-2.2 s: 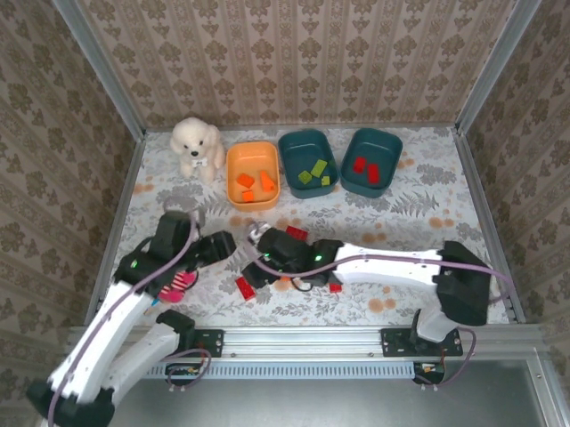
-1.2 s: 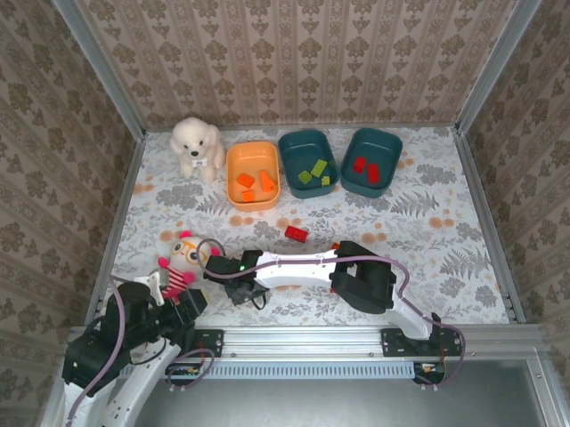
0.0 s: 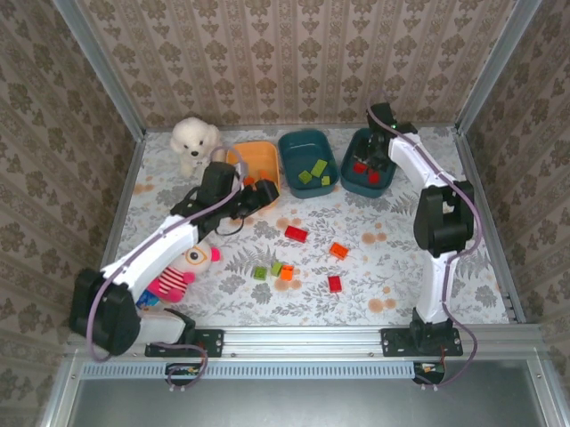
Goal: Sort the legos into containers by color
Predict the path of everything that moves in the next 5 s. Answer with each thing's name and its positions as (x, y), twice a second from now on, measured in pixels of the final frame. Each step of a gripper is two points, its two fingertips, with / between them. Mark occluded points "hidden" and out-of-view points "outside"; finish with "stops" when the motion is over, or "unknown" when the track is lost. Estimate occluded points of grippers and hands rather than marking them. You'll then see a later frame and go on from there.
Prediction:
robot's left gripper: (260, 202)/(276, 193) (281, 174)/(297, 165) (282, 177)/(298, 168) (278, 192)/(295, 185) (275, 234)/(294, 234) (256, 265)/(276, 265) (248, 276)/(268, 277) (253, 276)/(268, 279) (253, 265)/(263, 267) (286, 187)/(296, 188) (300, 167)/(310, 166)
robot's right gripper: (358, 161)/(365, 165) (374, 148)/(381, 153) (365, 147)/(380, 156) (345, 142)/(364, 150) (335, 224)/(351, 224) (326, 259)/(341, 257) (318, 265)/(332, 263) (314, 264)/(327, 261) (312, 254)/(326, 251) (322, 196)/(341, 197) (329, 170)/(348, 177)

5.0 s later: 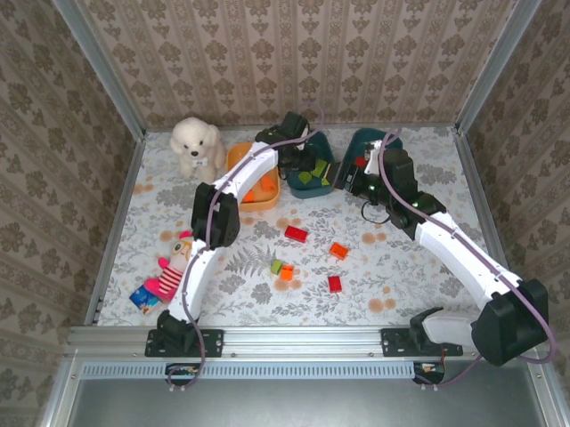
short red lego brick: (335, 284) (335, 284) (335, 284) (335, 284) (335, 284) (338, 264) (366, 172) (356, 176) stops
robot's left gripper: (300, 167)/(310, 166) (299, 165)/(314, 163) (289, 158)/(307, 155) (262, 236)/(281, 233) (254, 250)/(272, 248) (255, 248)/(273, 244) (278, 203)/(295, 197) (284, 194)/(301, 187) (284, 194)/(301, 187) (295, 218)/(314, 217) (320, 246)/(341, 256)
robot's right gripper: (329, 170)/(348, 177) (328, 171)/(347, 178) (336, 192)/(357, 196) (328, 263)/(350, 261) (328, 286)/(347, 283) (333, 263)/(342, 262) (361, 169)/(370, 172) (352, 175)/(361, 179) (349, 164)/(365, 170) (340, 188)/(359, 193) (356, 245)/(370, 245)

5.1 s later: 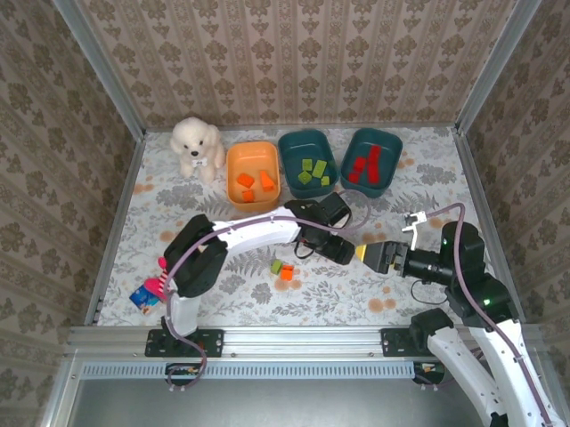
long red lego brick: hidden hidden hidden (296, 234) (296, 234) (296, 234) (296, 234) (296, 234) (297, 234) (297, 234) (315, 215)
robot's left gripper: (323, 247)/(345, 258) (328, 246)/(349, 257) (335, 246)/(344, 251) (315, 217)/(326, 220) (258, 173)/(269, 171) (248, 162)/(258, 159) (247, 169)/(264, 163) (231, 180)/(250, 171) (226, 248)/(243, 236) stops
robot's right gripper: (357, 249)/(371, 250) (359, 262)/(372, 263) (368, 263)/(387, 266) (376, 244)/(396, 247) (329, 210)/(351, 211) (310, 198)/(332, 197) (306, 201)/(330, 199) (300, 211)/(325, 205) (289, 236)/(309, 224) (291, 239)/(308, 225) (299, 228)/(306, 224)

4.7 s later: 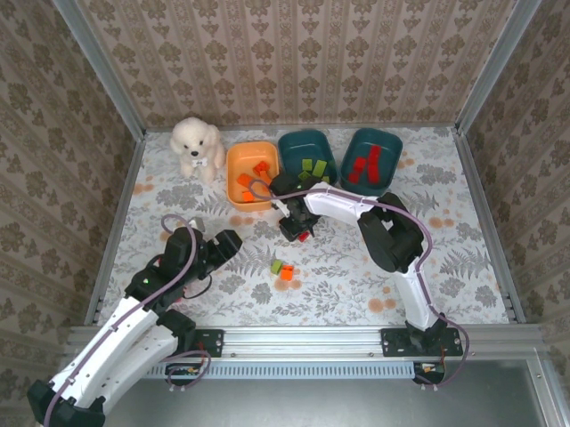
long red lego brick: (299, 232) (326, 203) (377, 157) (383, 155) (387, 163) stops
robot's left gripper: (220, 252)/(237, 238) (237, 245)/(254, 232) (272, 205)/(289, 194) (276, 204)/(294, 193) (268, 200)/(286, 189) (228, 232)/(245, 219) (238, 275)/(256, 264) (250, 275)/(268, 263) (243, 272)/(259, 257) (251, 279)/(270, 260) (267, 280)/(279, 263)
robot's right gripper: (293, 235)/(303, 227) (323, 199)/(331, 196) (373, 154)/(381, 155) (380, 152)/(390, 153) (368, 146)/(388, 147) (313, 182)/(335, 179) (300, 272)/(315, 257) (305, 282)/(319, 262) (286, 279)/(301, 259) (288, 274)/(303, 252) (300, 277)/(316, 254)

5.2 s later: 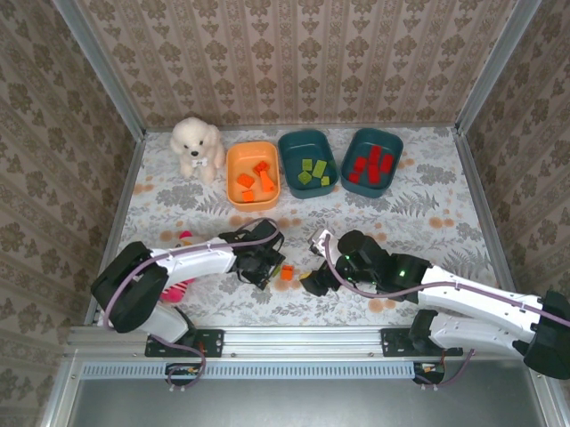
green lego brick: (275, 268) hidden hidden hidden hidden hidden (292, 165) stops
square orange lego brick: (287, 272) (287, 272) (287, 272) (287, 272) (287, 272) (287, 272) (287, 272) (287, 272) (287, 272) (285, 260) hidden
robot's left gripper: (268, 280)/(278, 264) (271, 263)/(277, 255) (293, 183)/(300, 177) (299, 159)/(307, 156) (289, 161)/(297, 159) (289, 161)/(303, 157) (283, 173)/(302, 169) (275, 266)/(298, 271) (277, 271)/(295, 275) (281, 266)/(290, 268) (255, 187)/(264, 186)
robot's right gripper: (301, 276)/(317, 254) (307, 267)/(327, 246) (337, 193)/(367, 191) (329, 180)/(357, 181) (330, 178)/(357, 181) (330, 179)/(357, 181) (337, 201)/(363, 195) (336, 246)/(354, 237) (340, 253)/(357, 246) (340, 254)/(358, 248) (329, 210)/(349, 214)

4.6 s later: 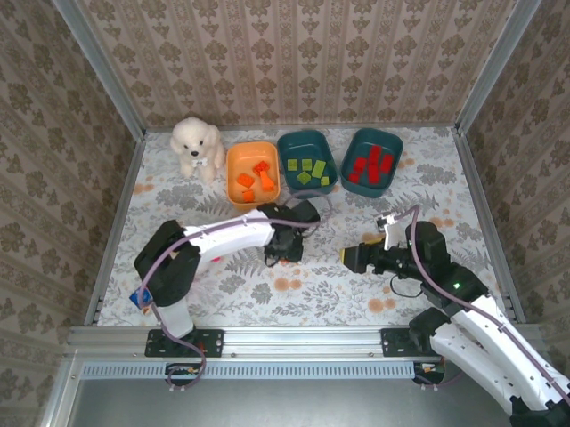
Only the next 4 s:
square orange lego brick: (285, 256) hidden hidden (255, 165) stops
robot's left gripper: (281, 255)/(290, 257) (251, 176)/(260, 175) (242, 157)/(250, 156) (245, 166)/(255, 162) (238, 159)/(253, 153) (198, 210)/(228, 199) (143, 231)/(179, 223) (161, 217)/(191, 211) (169, 215)/(200, 212)
robot's right gripper: (341, 251)/(359, 246) (326, 203)/(346, 208) (312, 174)/(332, 181) (305, 166)/(324, 173) (312, 171)/(334, 173) (337, 203)/(366, 198) (378, 216)/(413, 215) (377, 197)/(408, 196) (381, 211)/(411, 211)

